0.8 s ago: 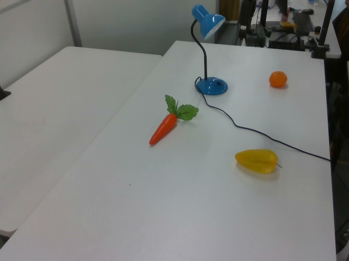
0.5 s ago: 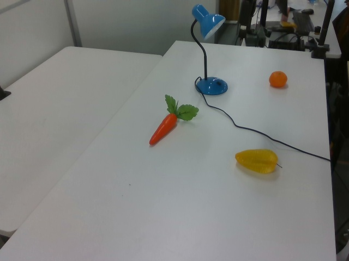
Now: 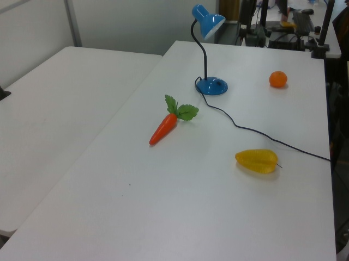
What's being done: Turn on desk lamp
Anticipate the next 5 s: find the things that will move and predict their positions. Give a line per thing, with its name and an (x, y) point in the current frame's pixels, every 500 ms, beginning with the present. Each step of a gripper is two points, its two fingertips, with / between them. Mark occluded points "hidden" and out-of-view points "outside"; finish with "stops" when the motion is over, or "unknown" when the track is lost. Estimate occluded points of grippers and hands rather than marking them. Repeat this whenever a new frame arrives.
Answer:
gripper: (247, 29)/(243, 36) (246, 32)/(243, 38) (244, 36)/(244, 37) (244, 38)/(244, 38) (234, 33)/(234, 33) (229, 40)/(229, 40) (231, 55)/(230, 55) (228, 69)/(228, 69) (221, 74)/(221, 74) (219, 79)/(218, 79) (218, 81)/(218, 81)

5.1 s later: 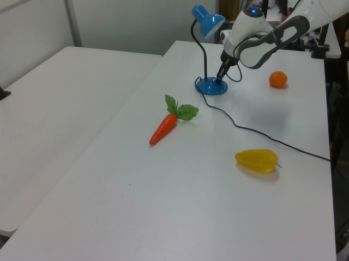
gripper: (218, 81)/(218, 81) (218, 81)/(218, 81) (218, 81)/(218, 82) (218, 79)/(218, 79) (221, 75)/(221, 76) (237, 66)/(237, 66) (246, 42)/(246, 42) (245, 33)/(238, 38) (247, 26)/(237, 32) (248, 30)/(238, 37) (246, 32)/(240, 40)

